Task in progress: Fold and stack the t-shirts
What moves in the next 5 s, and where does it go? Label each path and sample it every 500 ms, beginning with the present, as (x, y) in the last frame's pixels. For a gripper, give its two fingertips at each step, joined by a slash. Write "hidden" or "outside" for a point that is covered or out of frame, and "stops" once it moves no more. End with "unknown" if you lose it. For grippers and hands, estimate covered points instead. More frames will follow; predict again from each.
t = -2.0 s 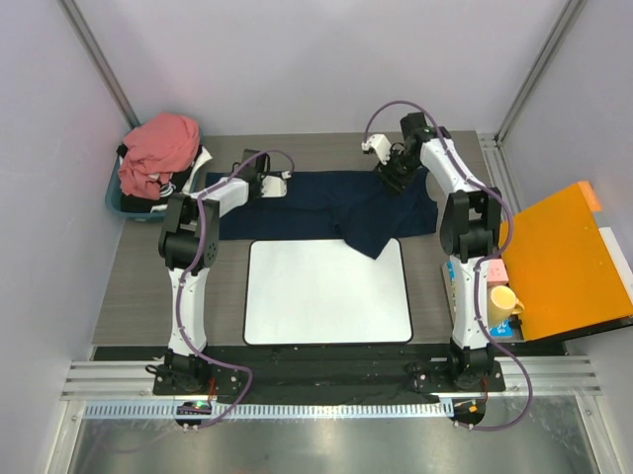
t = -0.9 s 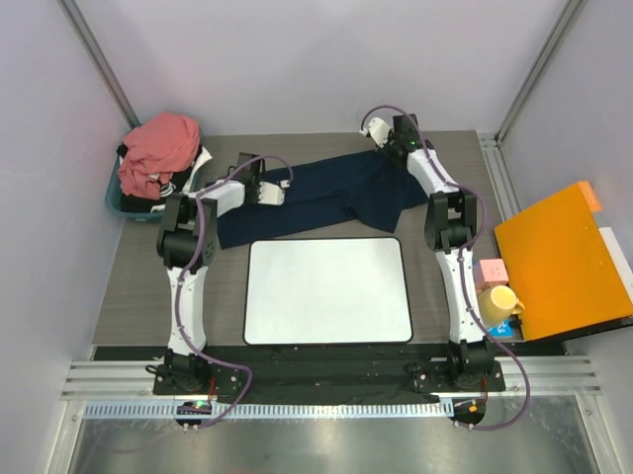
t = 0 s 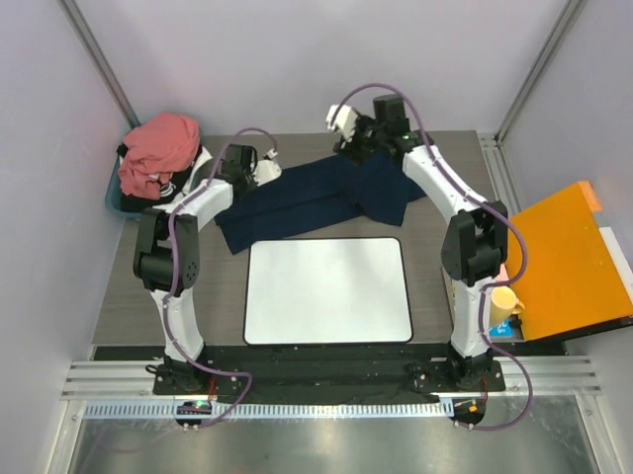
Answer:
navy blue t-shirt: (331, 192) (331, 192) (331, 192) (331, 192) (331, 192) (337, 195) (346, 202) (356, 212) (364, 239) stops
robot's left gripper: (228, 182)/(229, 185) (192, 186)/(193, 187) (187, 191)/(189, 192) (188, 188)/(190, 189) (181, 187)/(183, 187) (180, 187)/(182, 188) (186, 184)/(188, 184) (219, 168)/(222, 169) (253, 174)/(256, 177) (255, 180)/(258, 182) (252, 186)/(255, 189)
robot's right gripper: (344, 156)/(352, 134) (313, 220)/(310, 197) (267, 245)/(260, 221) (243, 252)/(240, 227) (243, 250)/(241, 236) (244, 244)/(244, 244) (289, 227)/(289, 227) (330, 283)/(330, 283) (371, 317)/(359, 297) (363, 192)/(363, 192) (365, 168)/(365, 168)

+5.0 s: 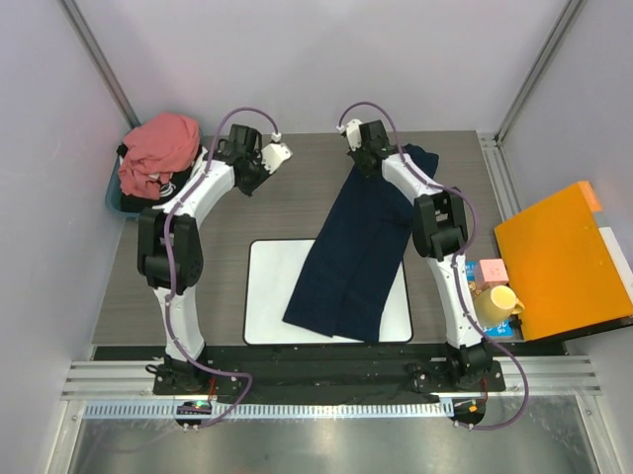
navy blue t-shirt: (364, 239) (355, 243) (345, 243) stops
robot's left gripper: (252, 186)/(255, 189) (249, 184)/(251, 187) (239, 187)/(242, 190) (252, 183)/(256, 189) (289, 261)/(287, 269) (294, 302)/(288, 309) (298, 315)/(290, 321) (293, 328)/(283, 334) (294, 336)/(283, 342) (303, 338)/(292, 344) (297, 340)/(297, 340)
robot's right gripper: (365, 168)/(365, 168) (343, 169)/(343, 169) (313, 174)/(323, 162) (354, 193)/(364, 165) (400, 305)/(385, 278) (410, 340)/(389, 316) (405, 339)/(384, 316) (404, 341)/(382, 318) (386, 339)/(365, 318) (381, 338)/(362, 317) (375, 331)/(371, 327)

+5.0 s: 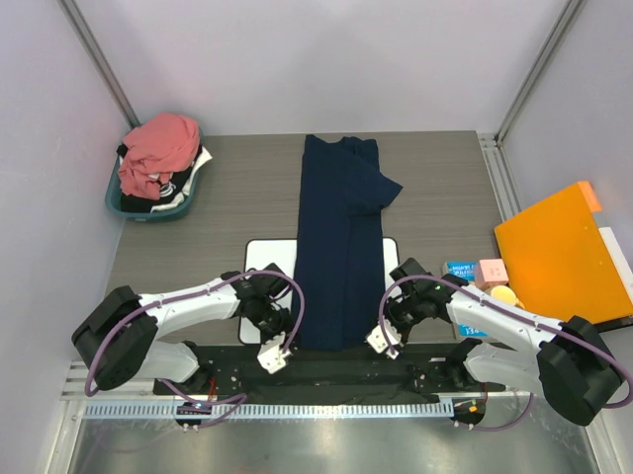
navy blue t-shirt: (343, 243) (343, 234) (343, 222) (343, 212) (343, 205) (343, 202) stops
robot's left gripper: (297, 340)/(297, 340) (308, 314)/(307, 314) (310, 291)/(310, 291) (307, 260)/(306, 260) (310, 234)/(310, 234) (310, 220)/(309, 221) (316, 196)/(307, 219) (304, 178)/(300, 208) (304, 241)/(291, 272) (315, 236)/(303, 266) (311, 244)/(305, 259)
robot's right gripper: (375, 331)/(371, 327) (370, 318)/(370, 317) (370, 295)/(370, 295) (370, 259)/(370, 259) (369, 238)/(369, 237) (365, 220)/(365, 220) (374, 206)/(377, 187) (379, 200)/(385, 182) (378, 265)/(376, 247) (379, 277)/(376, 259) (372, 258)/(372, 255)

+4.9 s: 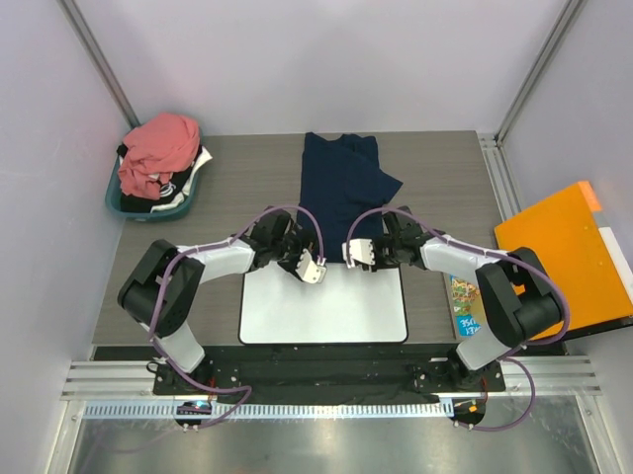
navy blue t-shirt: (343, 199) (341, 207) (331, 234) (329, 246) (331, 245) (331, 241) (331, 238) (331, 237) (331, 237) (331, 237) (319, 231)
robot's left gripper: (314, 237)/(306, 259) (305, 256)/(305, 256) (290, 276)/(290, 276) (285, 281)/(284, 282) (288, 248)/(288, 249) (289, 231)/(289, 231) (284, 196)/(284, 216) (276, 168)/(281, 187) (297, 201)/(297, 202) (311, 223)/(311, 223) (283, 219)/(283, 219)
robot's right gripper: (374, 263)/(372, 255) (373, 257)/(373, 256) (375, 283)/(375, 283) (374, 283)/(374, 283) (371, 236)/(370, 236) (367, 216)/(367, 216) (361, 207)/(362, 191) (364, 182)/(375, 161) (352, 178)/(367, 164) (369, 195)/(382, 194) (370, 209)/(381, 208)

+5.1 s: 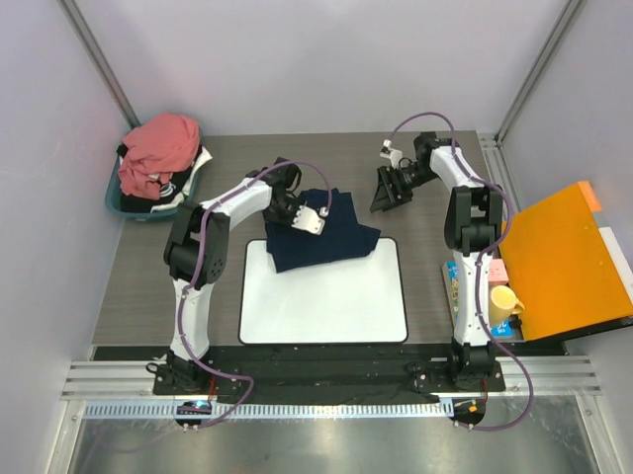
navy blue t-shirt: (318, 230) (317, 230) (314, 232) (321, 226) (353, 203) (387, 181) (442, 172) (463, 166) stops
robot's left gripper: (283, 219)/(283, 219) (283, 219)/(283, 219) (281, 222)/(281, 222) (276, 225)/(276, 225) (274, 219)/(273, 224) (270, 203)/(268, 214) (264, 200)/(262, 211) (263, 199)/(261, 211) (263, 197)/(261, 208) (263, 198)/(261, 210) (261, 204)/(259, 216)
robot's right gripper: (370, 211)/(381, 210) (351, 220)/(361, 219) (330, 225)/(339, 226) (320, 235)/(320, 236) (335, 220)/(337, 220) (403, 184)/(405, 183) (458, 175)/(460, 174) (471, 172)/(490, 160) (475, 155)/(499, 144) (425, 154)/(425, 154) (435, 158)/(435, 158)

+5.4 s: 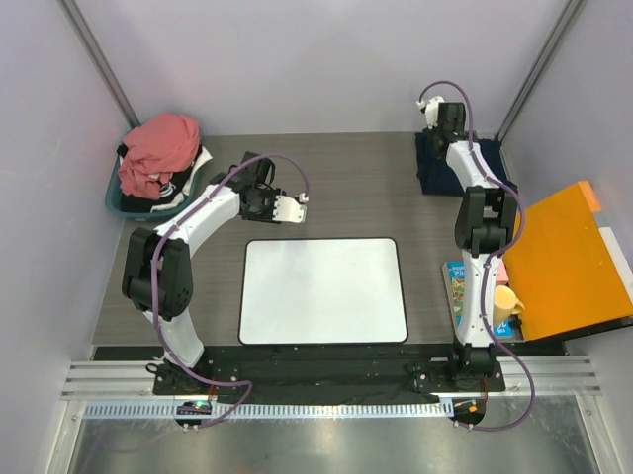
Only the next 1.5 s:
robot's right gripper: (446, 148)/(446, 148) (442, 171)/(442, 171) (432, 176)/(432, 176) (445, 175)/(445, 175)

